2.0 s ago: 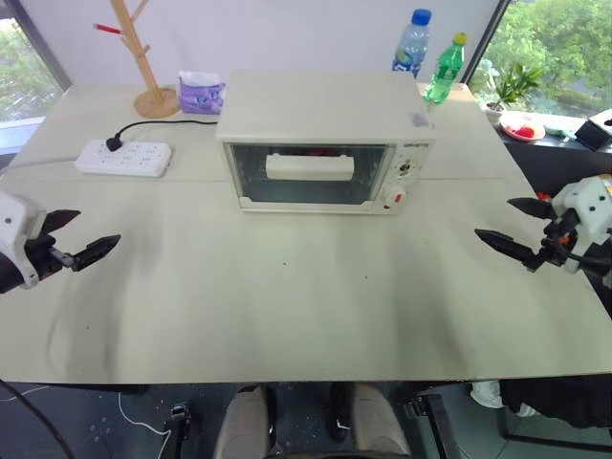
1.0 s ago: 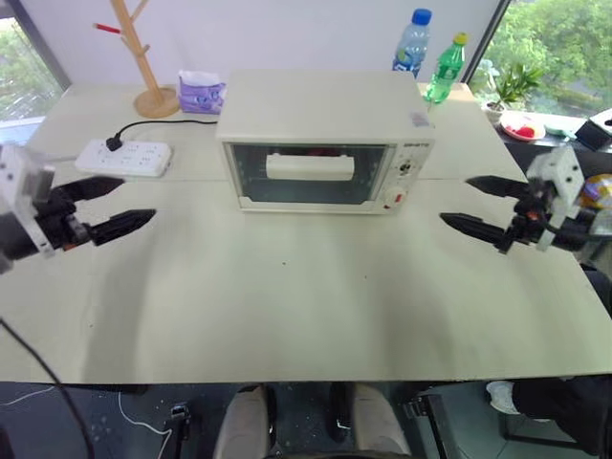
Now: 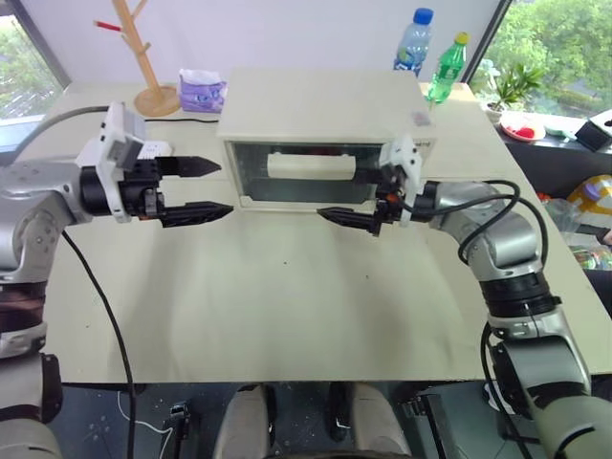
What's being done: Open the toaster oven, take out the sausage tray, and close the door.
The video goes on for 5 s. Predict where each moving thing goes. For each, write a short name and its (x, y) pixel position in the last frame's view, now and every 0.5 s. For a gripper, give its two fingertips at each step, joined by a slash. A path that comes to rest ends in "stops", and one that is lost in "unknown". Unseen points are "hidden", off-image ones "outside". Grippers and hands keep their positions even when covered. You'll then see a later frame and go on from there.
glass toaster oven door with white handle: (309, 177) (306, 188) (305, 198) (307, 212) (309, 227) (306, 241) stops
left gripper: (222, 167)/(234, 208) (237, 145)/(251, 185) (260, 159)/(267, 164) (263, 185)/(269, 191) (266, 212)/(270, 217) (267, 225)/(271, 241) (239, 192)/(247, 227) (212, 178)/(226, 211) (229, 176)/(243, 208) stops
right gripper: (333, 174)/(317, 210) (327, 193)/(307, 232) (325, 208)/(304, 245) (370, 210)/(352, 249) (415, 213)/(400, 253) (423, 204)/(405, 242) (411, 179)/(388, 218) (337, 188)/(313, 211) (309, 163)/(302, 187) (295, 161)/(292, 179) (296, 164)/(294, 171)

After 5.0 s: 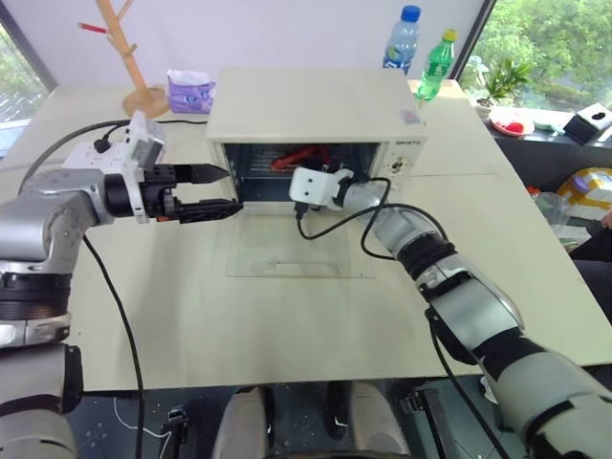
ridged metal tray: (306, 163) (301, 157) (307, 161) (308, 177) (310, 194) (310, 210) (307, 234) (301, 256) (300, 244) (294, 245) (291, 245)
red sausage: (294, 158) (292, 154) (299, 158) (303, 176) (307, 194) (308, 210) (305, 234) (296, 256) (299, 243) (293, 244) (289, 247)
red sausage: (325, 155) (325, 152) (332, 156) (335, 171) (338, 187) (339, 199) (334, 216) (322, 233) (326, 222) (319, 221) (316, 220)
left gripper: (230, 173)/(245, 206) (235, 172)/(250, 205) (240, 160)/(252, 190) (241, 159)/(255, 189) (242, 159)/(257, 187) (239, 170)/(250, 193) (233, 216)/(230, 223) (248, 242)/(242, 250) (213, 236)/(211, 248) (245, 237)/(235, 251) (264, 243)/(257, 253)
right gripper: (296, 164)/(294, 171) (302, 162)/(299, 168) (312, 167)/(310, 173) (316, 188)/(316, 194) (320, 208)/(322, 216) (323, 226)/(326, 233) (322, 246)/(326, 253) (315, 264)/(319, 269) (317, 253)/(322, 260) (312, 253)/(317, 260) (310, 254)/(316, 260)

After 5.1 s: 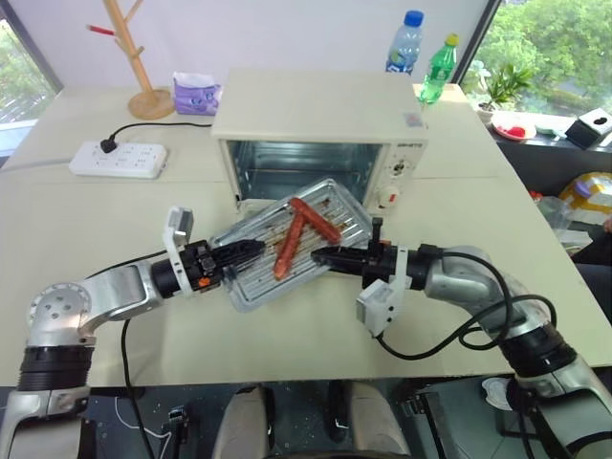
glass toaster oven door with white handle: (305, 244) (305, 244) (305, 244) (305, 244) (305, 244) (304, 214) (304, 174) (311, 173) stops
ridged metal tray: (291, 245) (289, 247) (271, 250) (220, 270) (145, 274) (118, 275) (128, 277) (200, 285) (275, 277) (318, 278) (316, 279)
red sausage: (289, 247) (289, 252) (280, 264) (240, 280) (175, 280) (152, 279) (161, 282) (233, 296) (313, 292) (345, 305) (342, 300)
red sausage: (316, 220) (313, 223) (302, 235) (252, 246) (174, 243) (147, 244) (159, 247) (240, 260) (326, 265) (366, 282) (365, 282)
left gripper: (266, 245)/(261, 253) (263, 244)/(257, 253) (244, 250)/(240, 255) (199, 276)/(196, 282) (129, 291)/(128, 298) (104, 295)/(104, 301) (113, 293)/(112, 300) (180, 287)/(176, 293) (251, 267)/(247, 270) (292, 262)/(288, 265) (292, 255)/(282, 260)
right gripper: (310, 253)/(316, 260) (316, 253)/(321, 263) (337, 242)/(339, 266) (382, 233)/(375, 260) (394, 238)/(381, 271) (382, 223)/(367, 257) (374, 206)/(359, 240) (390, 237)/(384, 282) (423, 244)/(415, 290) (451, 253)/(435, 299) (443, 251)/(426, 297)

